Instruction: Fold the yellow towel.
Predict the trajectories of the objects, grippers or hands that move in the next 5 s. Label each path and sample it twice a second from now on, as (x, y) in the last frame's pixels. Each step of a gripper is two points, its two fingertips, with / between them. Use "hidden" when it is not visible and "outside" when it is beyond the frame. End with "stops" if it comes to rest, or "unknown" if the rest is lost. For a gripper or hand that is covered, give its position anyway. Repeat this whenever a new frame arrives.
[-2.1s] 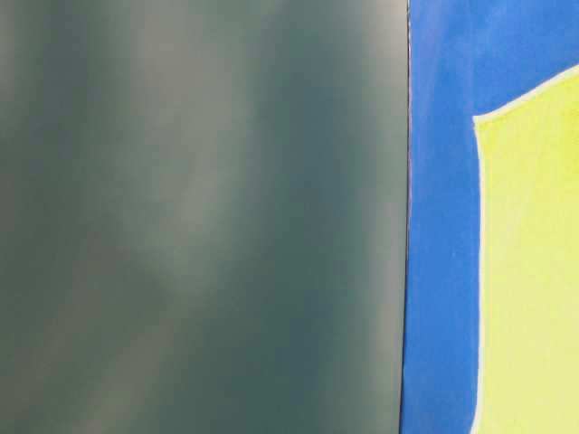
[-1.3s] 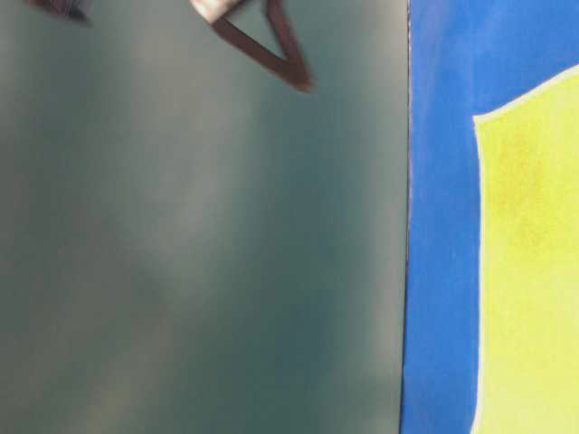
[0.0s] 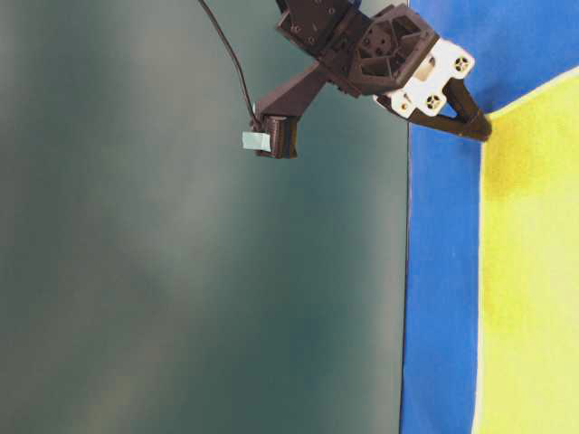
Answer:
yellow towel: (532, 267) (522, 262) (512, 258) (545, 255) (571, 222) (572, 222) (572, 222) (572, 222) (572, 228) (573, 242) (550, 243)
right gripper: (486, 137)/(489, 131) (456, 137)/(460, 132) (425, 137)/(430, 133) (503, 114)/(509, 109) (577, 42)/(577, 37) (577, 28)/(577, 21) (521, 48)/(538, 39) (508, 81)/(526, 68) (546, 92)/(553, 84) (569, 92)/(571, 86) (526, 89)/(528, 84)

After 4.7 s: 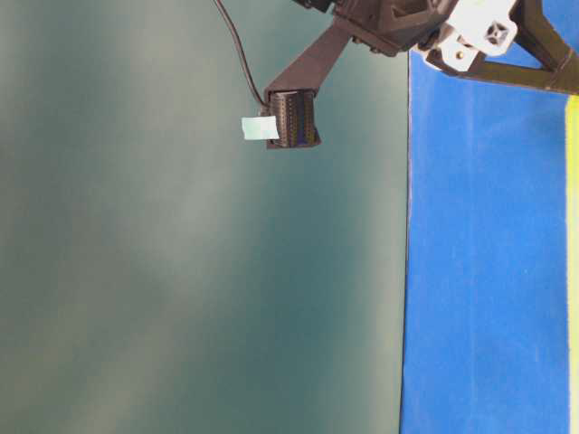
yellow towel: (574, 249) (532, 239) (490, 229) (438, 229) (432, 194) (441, 88) (445, 11) (498, 69) (512, 125) (511, 144) (516, 154)
left gripper: outside outside outside (318, 331)/(327, 338) (311, 218)/(321, 226) (314, 57)/(326, 60) outside (566, 59)/(577, 62) (577, 171)/(577, 178) (571, 205)/(577, 241) (471, 293)/(522, 348)
right gripper: (577, 92)/(577, 87) (485, 87)/(488, 81) (392, 82)/(396, 75) (319, 95)/(324, 89) (282, 142)/(287, 137) (271, 99)/(276, 95) outside (364, 138)/(370, 134) (395, 196)/(401, 191) (397, 211)/(403, 206) (341, 189)/(349, 184)

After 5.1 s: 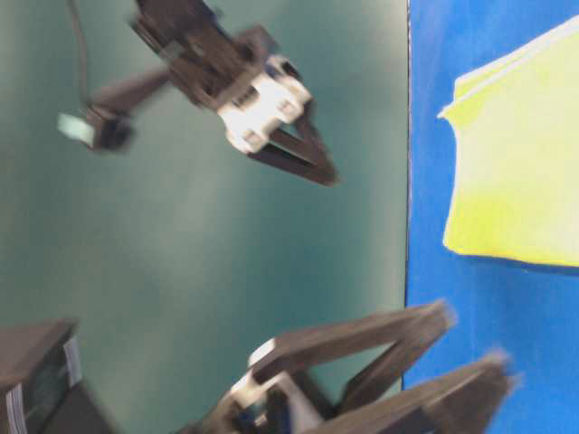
yellow towel: (518, 156) (518, 156) (518, 156) (518, 156) (518, 156) (521, 156) (519, 154) (507, 160) (500, 159) (493, 158) (529, 154)
left gripper: (448, 312)/(508, 371) (190, 366)/(201, 372) (230, 330)/(242, 335) (271, 294)/(282, 298) (387, 241)/(396, 244) (465, 222)/(472, 225) (462, 213)/(468, 215) (429, 223)/(435, 227) (416, 218)/(422, 223) (403, 214)/(410, 219) (504, 232)/(513, 239)
right gripper: (328, 184)/(336, 178) (188, 38)/(199, 34) (244, 42)/(254, 37) (301, 47)/(308, 41) (407, 98)/(415, 93) (465, 104)/(472, 98) (464, 96)/(470, 89) (436, 99)/(441, 93) (416, 88)/(421, 82) (396, 76)/(401, 71) (471, 53)/(478, 47)

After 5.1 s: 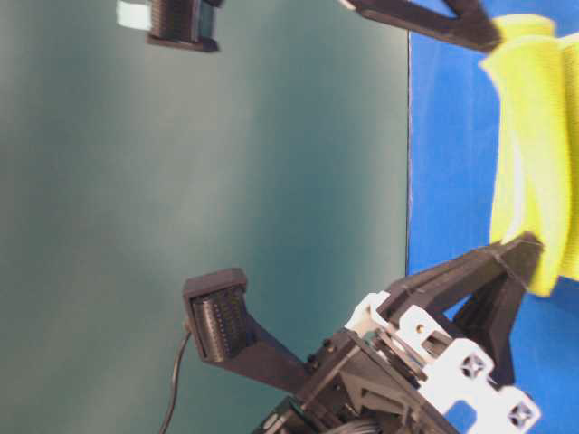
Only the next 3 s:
left gripper: (529, 237)/(539, 245) (577, 227)/(577, 237) (576, 230)/(577, 251) (392, 309)/(426, 335) outside outside outside
right gripper: (492, 48)/(498, 42) (557, 51)/(566, 41) (569, 53)/(577, 33) (403, 17)/(413, 7) outside outside outside

